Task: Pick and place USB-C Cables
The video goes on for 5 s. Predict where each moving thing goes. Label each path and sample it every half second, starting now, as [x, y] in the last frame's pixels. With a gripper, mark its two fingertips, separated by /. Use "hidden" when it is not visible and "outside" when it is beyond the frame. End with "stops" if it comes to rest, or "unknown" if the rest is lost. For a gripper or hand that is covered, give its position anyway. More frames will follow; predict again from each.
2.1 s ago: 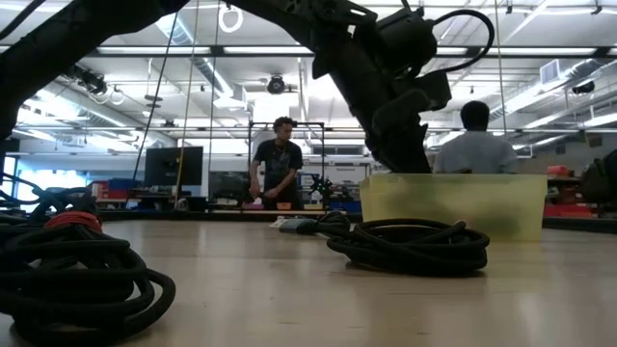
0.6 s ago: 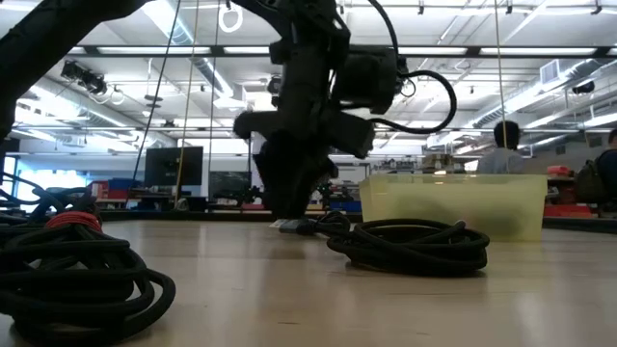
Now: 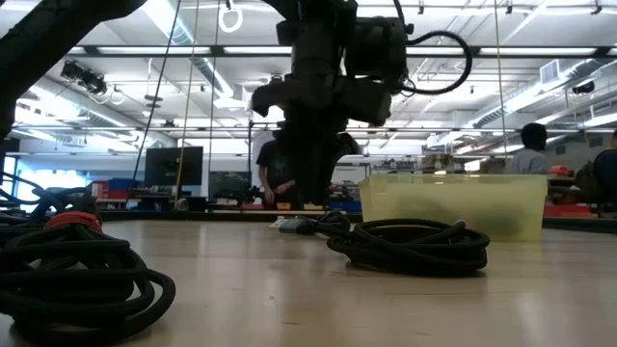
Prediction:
small black bundled cable: [325, 224] [325, 224] [325, 224] [321, 225] [299, 206] [398, 101] [438, 108] [429, 154] [426, 184] [425, 201] [424, 206]
robot's left gripper: [319, 206]/[309, 203] [335, 205]/[326, 204] [335, 210]/[317, 209] [324, 238]/[307, 240] [294, 215]/[292, 214] [422, 82]/[422, 80] [452, 117]/[453, 116] [436, 155]/[438, 154] [427, 198]/[428, 198] [436, 188]/[441, 185] [378, 122]/[385, 112]

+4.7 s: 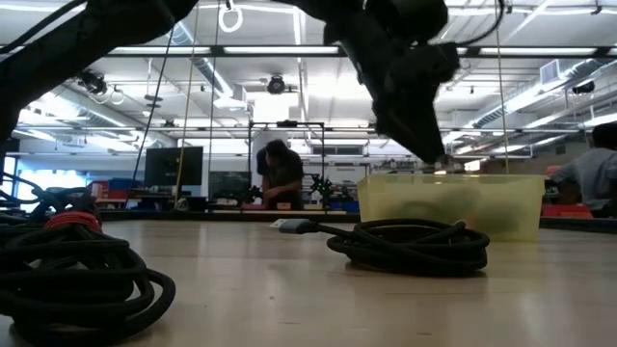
translucent yellow plastic bin: [450, 207] [450, 207] [450, 207] [450, 207] [450, 207] [441, 207] [441, 207] [441, 207] [441, 207] [434, 207] [410, 207]
small black bundled cable: [424, 206] [424, 206] [424, 206] [424, 206] [424, 206] [415, 208] [415, 208] [415, 208] [415, 208] [408, 209] [384, 210]
robot's left gripper: [433, 160]/[440, 153] [321, 118]/[326, 108] [301, 110]/[303, 98] [283, 26]/[286, 9] outside [152, 17]/[154, 2] [118, 62]/[121, 53] [128, 60]/[132, 51] [131, 60]/[135, 50] [132, 60]/[135, 50] [139, 58]/[143, 48]
robot's right gripper: outside outside [485, 19]/[485, 19] [535, 94]/[535, 94] [533, 182]/[533, 182] [490, 174]/[490, 174] [470, 148]/[470, 148] [524, 156]/[524, 156] [531, 178]/[531, 178] [512, 195]/[512, 195] [474, 193]/[474, 193]

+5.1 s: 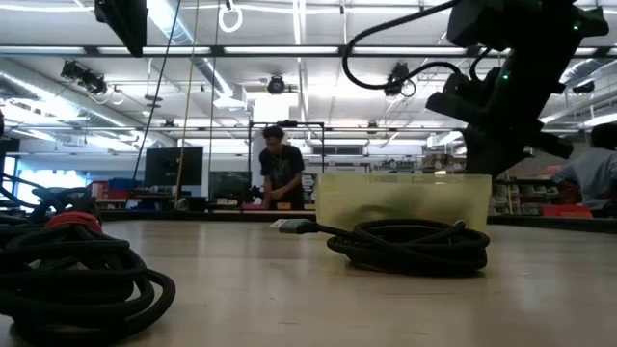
translucent yellow plastic bin: [403, 207] [376, 206] [368, 206] [368, 206] [368, 206] [368, 206] [367, 206] [351, 206] [315, 205] stops
small black bundled cable: [377, 210] [352, 212] [344, 212] [344, 212] [344, 212] [344, 212] [343, 212] [329, 212] [294, 214] stops
robot's left gripper: [140, 58]/[144, 47] [144, 57]/[148, 46] [144, 57]/[148, 46] [144, 57]/[147, 46] [145, 57]/[148, 46] [150, 56]/[154, 44] [151, 56]/[154, 44] [154, 55]/[157, 43] [154, 55]/[157, 43] [156, 54]/[160, 42] [158, 54]/[162, 41]
robot's right gripper: [467, 192]/[467, 192] [441, 181]/[441, 181] [433, 171]/[433, 171] [476, 197]/[476, 197] [475, 193]/[475, 193] [459, 187]/[460, 187] [450, 193]/[450, 193] [426, 212]/[426, 212] [425, 188]/[425, 188] [384, 95]/[384, 95] [359, 147]/[359, 147]

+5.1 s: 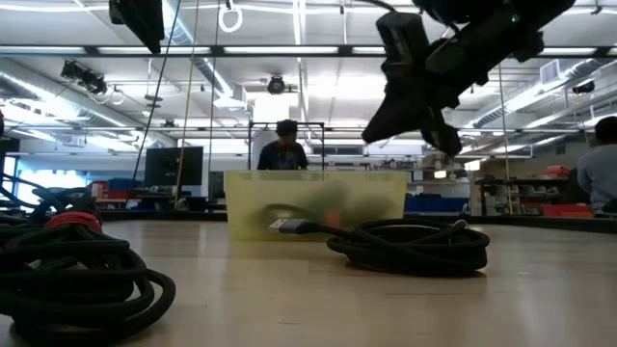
black bundled cable: [53, 205] [53, 205] [53, 205] [53, 205] [53, 205] [54, 206] [56, 211] [59, 214] [66, 212] [109, 120] [229, 73]
robot's left gripper: [159, 54]/[162, 41] [125, 60]/[128, 52] [52, 89]/[77, 88] [1, 133]/[49, 138] outside/[33, 170] outside outside outside/[11, 218] outside [6, 139]/[10, 139] [198, 94]/[200, 93]
robot's right gripper: [366, 139]/[366, 139] [403, 49]/[403, 49] [419, 30]/[419, 30] stops

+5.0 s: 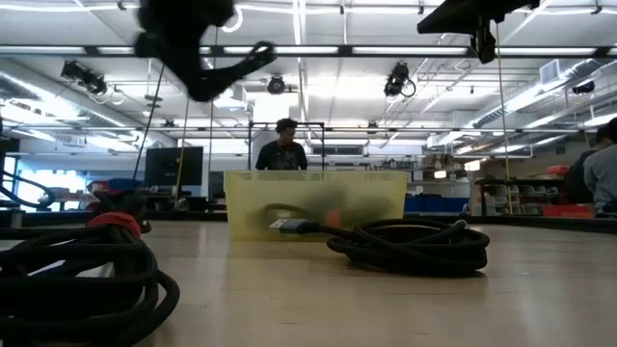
black bundled cable: [229, 73] [278, 75] [294, 108] [302, 148] [309, 183] [314, 194] [318, 203] stops
black cable bundle with red band: [87, 271] [87, 271] [87, 271] [87, 271] [87, 271] [87, 271] [87, 271] [87, 271] [87, 271] [87, 271] [116, 264]
robot's left gripper: [198, 94]/[200, 93] [253, 96]/[252, 95] [261, 163]/[259, 162] [260, 203]/[258, 203] [257, 210]/[254, 209] [292, 133]/[293, 124] [254, 77]/[243, 59] [189, 148]/[161, 134] [177, 158]/[124, 146] [151, 205]/[87, 199] [154, 237]/[118, 238]
robot's right gripper: [418, 30]/[418, 30] [417, 30]/[417, 30] [413, 36]/[413, 36] [409, 39]/[409, 39] [409, 39]/[409, 39] [409, 38]/[409, 39] [411, 41]/[411, 41] [411, 36]/[411, 36] stops

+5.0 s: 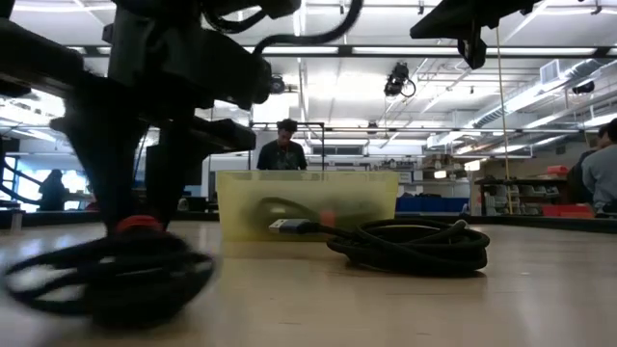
translucent yellow plastic bin: [307, 205] [307, 205] [307, 205] [308, 205] [312, 205] [316, 205] [316, 205] [322, 205] [330, 205] stops
small black bundled cable: [286, 214] [286, 214] [286, 214] [288, 214] [292, 214] [295, 214] [295, 214] [301, 214] [309, 214] stops
black bundled cable: [318, 203] [318, 203] [318, 203] [319, 205] [324, 207] [328, 207] [328, 207] [334, 207] [341, 207] stops
black cable bundle with red band: [116, 264] [313, 66] [346, 80] [321, 168] [317, 189] [321, 189] [320, 193] [326, 193] [334, 193] stops
robot's left gripper: [154, 237]/[118, 238] [252, 93]/[250, 91] [298, 87]/[299, 86] [263, 186]/[264, 186] [276, 189]/[280, 188] [272, 144]/[281, 136] [197, 152]/[199, 157] [215, 199]/[215, 199] [227, 201]/[227, 201] [238, 126]/[238, 126] [256, 6]/[257, 6]
robot's right gripper: [411, 35]/[411, 35] [411, 35]/[411, 36] [411, 35]/[411, 36] [411, 36]/[411, 36] [411, 36]/[411, 36] [411, 36]/[411, 36] [411, 36]/[411, 36] [411, 36]/[411, 36] [411, 36]/[411, 36] outside outside

